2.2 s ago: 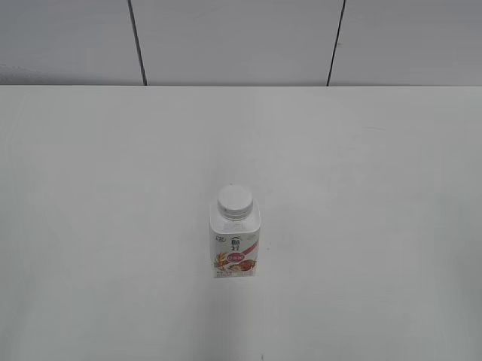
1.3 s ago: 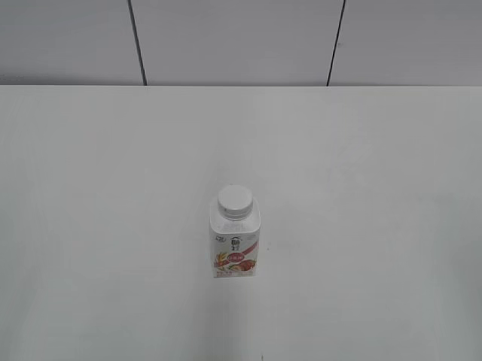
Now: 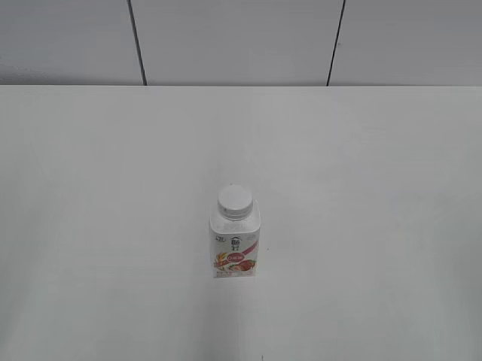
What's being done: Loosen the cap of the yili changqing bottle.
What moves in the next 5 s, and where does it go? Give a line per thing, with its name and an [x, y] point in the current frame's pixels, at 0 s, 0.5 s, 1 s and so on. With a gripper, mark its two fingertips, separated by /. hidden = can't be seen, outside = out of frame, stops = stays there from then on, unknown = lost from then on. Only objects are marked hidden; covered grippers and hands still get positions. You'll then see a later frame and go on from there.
robot's left gripper: outside outside outside outside outside/[24, 125] [119, 158]/[135, 172] [168, 192]/[177, 224] [210, 208]/[216, 245] [217, 207]/[224, 242] [220, 198]/[228, 232] [231, 209]/[237, 244]

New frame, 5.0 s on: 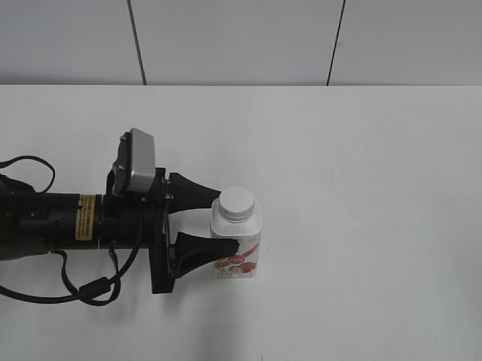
robot's right gripper: outside outside outside outside outside outside [351, 143]/[380, 139] [260, 161]/[290, 157] [230, 192]/[267, 186] [215, 200]/[259, 194] [216, 208]/[258, 201]

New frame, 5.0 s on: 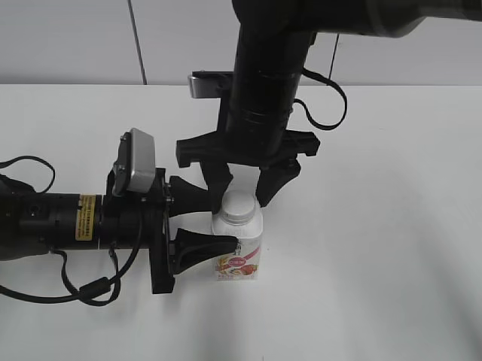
robot's right gripper: [216, 208]/[258, 201] [222, 207]/[254, 202] [230, 213]/[248, 194] [236, 215]/[243, 192] [233, 218]/[245, 190] [224, 196]/[254, 175] [217, 184]/[262, 181] [217, 192]/[262, 189] [220, 205]/[261, 202] [223, 205]/[256, 201] [234, 215]/[242, 192]

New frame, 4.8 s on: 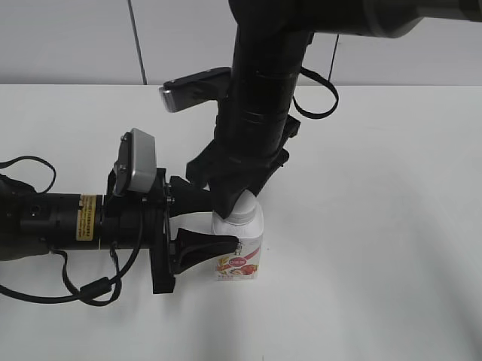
white bottle cap: [239, 204] [238, 203] [238, 203] [238, 203] [238, 203] [238, 203] [238, 203] [239, 203] [239, 203] [241, 189] [244, 166]
robot's right gripper: [227, 211]/[250, 195] [236, 216]/[239, 191] [230, 219]/[236, 190] [217, 184]/[240, 160] [210, 175]/[251, 168] [220, 202]/[263, 193] [218, 210]/[262, 201] [223, 213]/[256, 206] [230, 219]/[250, 200] [242, 220]/[238, 194] [222, 180]/[221, 154]

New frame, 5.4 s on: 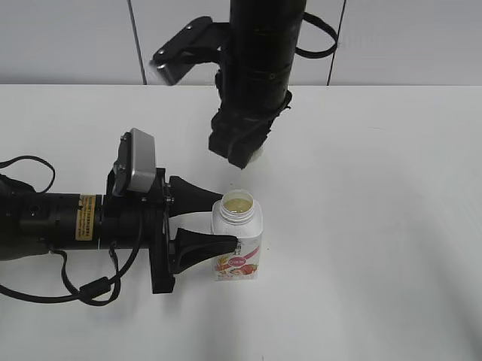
white yogurt bottle: [237, 238] [236, 231] [231, 215] [228, 208] stops
white bottle cap: [246, 148] [312, 144] [358, 180] [354, 210] [346, 220] [341, 224] stops
robot's left gripper: [231, 211]/[236, 241] [231, 210]/[236, 239] [222, 183]/[233, 207] [221, 182]/[233, 206] [221, 182]/[233, 206] [221, 182]/[233, 207] [222, 182]/[236, 216] [181, 178]/[191, 211] [128, 143]/[151, 167] [46, 135]/[81, 150] outside/[41, 106]
robot's right gripper: [240, 162]/[255, 140] [292, 134]/[316, 119] [354, 199]/[381, 188] [343, 223]/[371, 219] [332, 220]/[358, 219] [326, 227]/[365, 224] [327, 223]/[367, 220] [330, 216]/[371, 213] [328, 168]/[370, 163] [334, 103]/[376, 95] [372, 64]/[418, 52]

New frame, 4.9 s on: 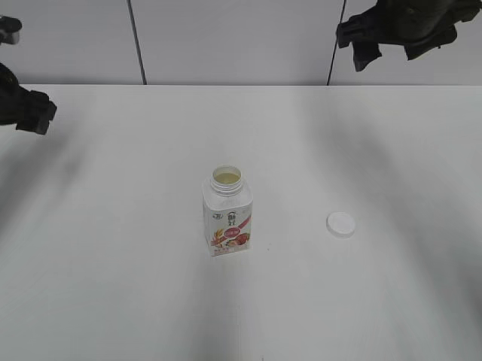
robot's left gripper: [0, 106]/[42, 115] [5, 81]/[45, 90] [5, 109]/[44, 118] outside/[35, 147] outside outside outside outside outside stops
robot's right gripper: [364, 66]/[410, 55] [417, 76]/[464, 69] [461, 86]/outside outside outside outside outside outside outside [335, 119]/outside outside

